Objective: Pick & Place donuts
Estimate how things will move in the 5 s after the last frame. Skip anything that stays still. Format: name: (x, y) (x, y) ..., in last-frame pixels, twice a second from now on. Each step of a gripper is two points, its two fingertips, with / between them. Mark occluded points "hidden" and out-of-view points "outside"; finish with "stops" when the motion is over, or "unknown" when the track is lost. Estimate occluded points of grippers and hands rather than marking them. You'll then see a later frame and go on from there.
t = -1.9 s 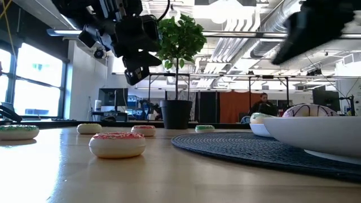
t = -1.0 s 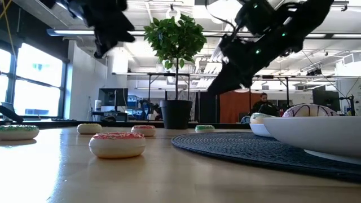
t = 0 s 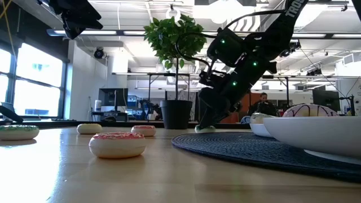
green sprinkled donut: (205, 129) (201, 107) (308, 98) (306, 97) hidden hidden hidden hidden hidden hidden hidden
robot's left gripper: (102, 27)/(101, 19) (101, 29)/(99, 21) (96, 36)/(93, 29) stops
robot's right gripper: (201, 130)/(202, 129) (197, 104)/(197, 104) (300, 95)/(299, 95) (299, 93)/(299, 93) (280, 86)/(278, 89) (140, 68)/(146, 70) (140, 131)/(145, 131) (144, 125)/(145, 125) (153, 84)/(153, 84) (147, 128)/(153, 128) (152, 130)/(155, 130)

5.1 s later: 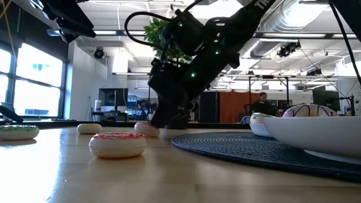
pink sprinkled donut: (147, 129) (185, 73) (325, 83) (337, 121) (336, 123) hidden hidden hidden hidden hidden hidden
robot's left gripper: (95, 35)/(93, 28) (95, 35)/(93, 28) (96, 35)/(93, 28) (96, 35)/(94, 29) (96, 35)/(94, 29) (96, 36)/(94, 29) (95, 37)/(93, 30) (79, 92)/(78, 89) (83, 114)/(84, 113) (83, 123)/(86, 122) (91, 119)/(94, 117)
robot's right gripper: (152, 130)/(153, 130) (187, 75)/(188, 76) (316, 83)/(316, 83) (327, 120)/(327, 120) (324, 121)/(323, 121) (317, 119)/(312, 120) (236, 79)/(239, 87) (175, 69)/(181, 77) (161, 81)/(166, 86) (157, 73)/(161, 78) (157, 73)/(161, 78)

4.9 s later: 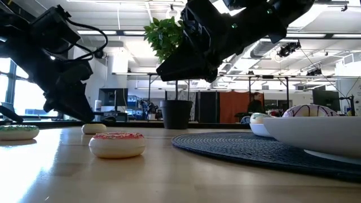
white frosted donut: (94, 129) (94, 129) (109, 118) (118, 91) (124, 75) (124, 81) (124, 80) (124, 75) (124, 69) (127, 68) (129, 71)
robot's left gripper: (91, 119)/(94, 117) (88, 127)/(92, 126) (101, 121)/(101, 121) (114, 93)/(114, 93) (121, 76)/(121, 75) (125, 73)/(125, 73) (122, 84)/(122, 83) (121, 77)/(121, 76) (123, 71)/(123, 71) (126, 68)/(126, 68) (126, 71)/(126, 71)
robot's right gripper: (157, 73)/(161, 78) (158, 73)/(161, 78) (156, 80)/(155, 76) (138, 82)/(138, 73) (136, 76)/(136, 67) (134, 72)/(134, 62) (134, 71)/(133, 61) (133, 69)/(132, 58) (133, 69)/(132, 58) (133, 66)/(132, 59) (134, 69)/(133, 66)

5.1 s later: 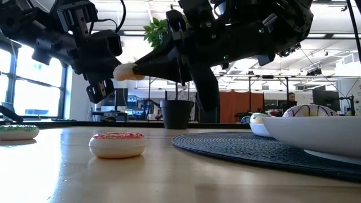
white frosted donut: (129, 72) (133, 77) (136, 75) (136, 78) (139, 79) hidden hidden hidden (358, 109) hidden hidden
robot's left gripper: (126, 73)/(126, 73) (132, 81)/(132, 80) (137, 74)/(137, 74) (135, 81)/(132, 71) (134, 95)/(131, 84) (133, 96)/(130, 85) (133, 96)/(130, 85) (136, 92)/(132, 82) stops
robot's right gripper: (134, 69)/(133, 67) (135, 73)/(135, 72) (136, 74)/(135, 73) (137, 77)/(137, 76) (152, 69)/(152, 68) (284, 18)/(282, 19) outside outside/(360, 96) outside/(344, 100) outside (223, 23)/(226, 33)

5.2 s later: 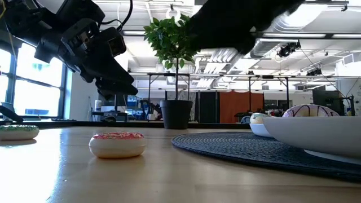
pink sprinkled donut: (117, 145) (117, 145) (119, 144) (115, 136) (109, 141) (104, 144) (105, 131) (115, 139) (130, 134) (206, 95) (282, 57)
dark round woven placemat: (293, 151) (293, 151) (293, 151) (293, 151) (293, 151) (291, 151) (283, 153) stops
large white bowl: (333, 137) (333, 137) (333, 137) (333, 137) (333, 137) (331, 137) (325, 138) stops
shallow white dish: (276, 130) (276, 130) (276, 130) (276, 130) (276, 130) (275, 130) (269, 131) stops
lilac donut with dark drizzle: (310, 115) (310, 115) (310, 115) (310, 115) (310, 115) (309, 115) (302, 115) stops
pale donut with teal icing: (264, 120) (264, 120) (264, 120) (264, 120) (264, 120) (262, 120) (257, 120) stops
robot's left gripper: (135, 92)/(131, 82) (138, 94)/(136, 86) (135, 97)/(133, 89) stops
robot's right gripper: (187, 31)/(189, 46) (130, 107)/(136, 114) (130, 129)/(134, 130) (135, 134)/(135, 134) (128, 127)/(132, 130) (99, 154)/(108, 160) (126, 148)/(126, 148) (113, 88)/(113, 90) (125, 126)/(125, 124) (125, 144)/(125, 142) (179, 41)/(179, 42)

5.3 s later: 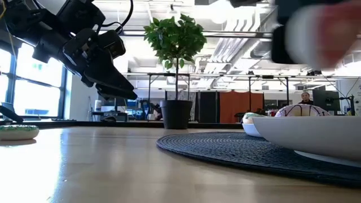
green sprinkled donut: (17, 133) (17, 133) (17, 133) (17, 133) (17, 133) (17, 133) (18, 133) (19, 133) (46, 98) (79, 55) (103, 33)
robot's left gripper: (135, 97)/(132, 90) (135, 97)/(131, 90) (135, 97)/(132, 90) (134, 94)/(129, 85) (80, 89)/(71, 78) (28, 108)/(17, 105) (10, 121)/outside (17, 132)/outside (24, 119)/(23, 119) (78, 30)/(77, 29) (93, 33)/(93, 33)
robot's right gripper: (331, 11)/(329, 16) outside outside (255, 91)/(254, 105) (168, 69)/(168, 74) (168, 70)/(168, 75) (163, 67)/(164, 71) (149, 71)/(147, 70) (136, 81)/(135, 75) (120, 51)/(120, 47) (113, 30)/(113, 28)

